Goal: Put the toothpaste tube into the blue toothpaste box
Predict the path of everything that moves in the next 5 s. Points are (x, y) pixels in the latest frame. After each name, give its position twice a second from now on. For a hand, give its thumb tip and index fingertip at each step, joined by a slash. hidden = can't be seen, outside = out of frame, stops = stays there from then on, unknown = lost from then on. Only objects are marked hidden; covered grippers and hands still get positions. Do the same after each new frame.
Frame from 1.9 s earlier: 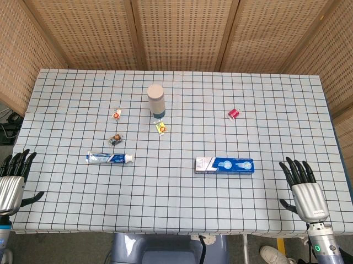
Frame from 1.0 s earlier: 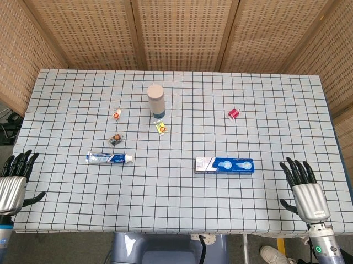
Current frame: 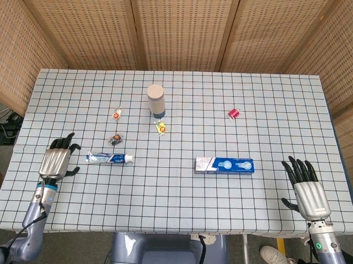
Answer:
blue and white toothpaste tube: (110, 158) (110, 158) (110, 158) (113, 153) (104, 147) (93, 140) (90, 140) (88, 140) (97, 140) (111, 136) (128, 131)
blue toothpaste box: (224, 166) (224, 166) (224, 166) (224, 166) (224, 166) (224, 166) (224, 166) (222, 166) (207, 163) (195, 158) (189, 151)
left robot hand: (79, 168)/(80, 148) (98, 166)/(100, 147) (106, 166)/(108, 151) (106, 160)/(108, 148) (96, 153)/(98, 142) (83, 147)/(85, 136) (81, 146)/(83, 135) (81, 146)/(82, 135) (89, 145)/(92, 135) (100, 140)/(104, 130) (115, 134)/(120, 123)
right robot hand: (282, 199)/(282, 162) (283, 198)/(284, 161) (285, 197)/(286, 160) (283, 198)/(285, 161) (272, 194)/(270, 159) (250, 183)/(245, 157) (239, 180)/(236, 156) (229, 176)/(228, 157) (216, 174)/(216, 155) (205, 170)/(205, 151) (199, 164)/(200, 144)

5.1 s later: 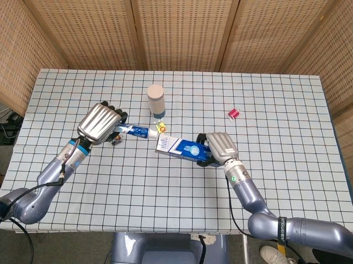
blue and white toothpaste tube: (131, 130) (137, 133) (145, 135) (163, 135) hidden (180, 122) hidden hidden hidden hidden hidden
blue toothpaste box: (188, 150) (191, 148) (189, 148) (186, 144) (191, 136) (194, 130) (203, 120) (215, 119) (238, 147) (229, 163) (229, 170)
left robot hand: (118, 133)/(123, 122) (125, 135)/(129, 125) (130, 136)/(136, 125) (147, 132)/(156, 120) (158, 128)/(175, 107) (158, 120)/(176, 95) (136, 125)/(160, 89) (117, 124)/(133, 99) (98, 145)/(110, 120) (92, 156)/(102, 131) (83, 166)/(91, 138)
right robot hand: (197, 163)/(199, 142) (199, 162)/(200, 141) (196, 162)/(197, 142) (193, 159)/(195, 138) (195, 152)/(199, 129) (198, 148)/(205, 125) (204, 139)/(213, 117) (214, 139)/(223, 116) (243, 160)/(247, 142) (236, 176)/(238, 158) (247, 181)/(246, 149)

